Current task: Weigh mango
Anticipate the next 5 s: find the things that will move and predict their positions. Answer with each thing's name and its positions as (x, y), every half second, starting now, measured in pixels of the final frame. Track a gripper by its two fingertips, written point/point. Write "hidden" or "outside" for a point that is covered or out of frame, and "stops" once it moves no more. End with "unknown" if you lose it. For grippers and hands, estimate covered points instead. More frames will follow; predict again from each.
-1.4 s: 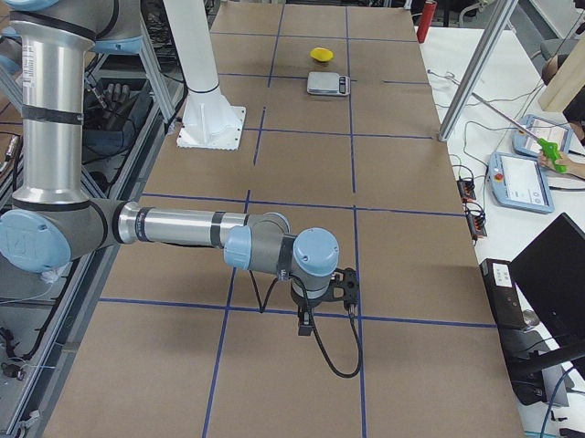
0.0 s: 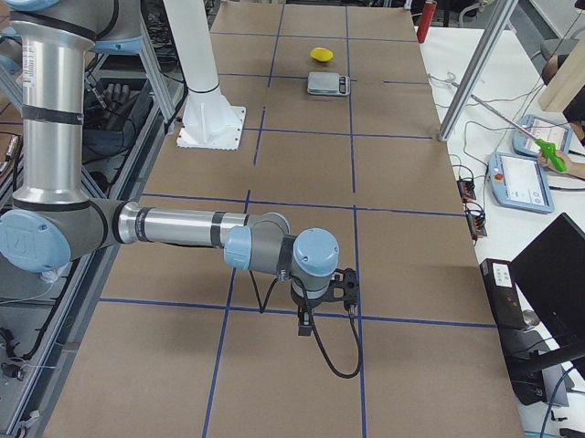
yellow mango: (322, 55) (322, 55) (322, 55) (321, 52) (321, 45) (320, 38) (322, 40) (327, 49) (328, 58) (328, 66) (328, 75)
right gripper: outside (329, 27)/(328, 22) (325, 43)/(325, 38) (323, 52)/(323, 46) (324, 48)/(324, 42) (324, 44)/(324, 38) (328, 47)/(328, 40) (333, 56)/(333, 49) (334, 64)/(334, 56) (334, 71)/(334, 64) (335, 78)/(335, 71)

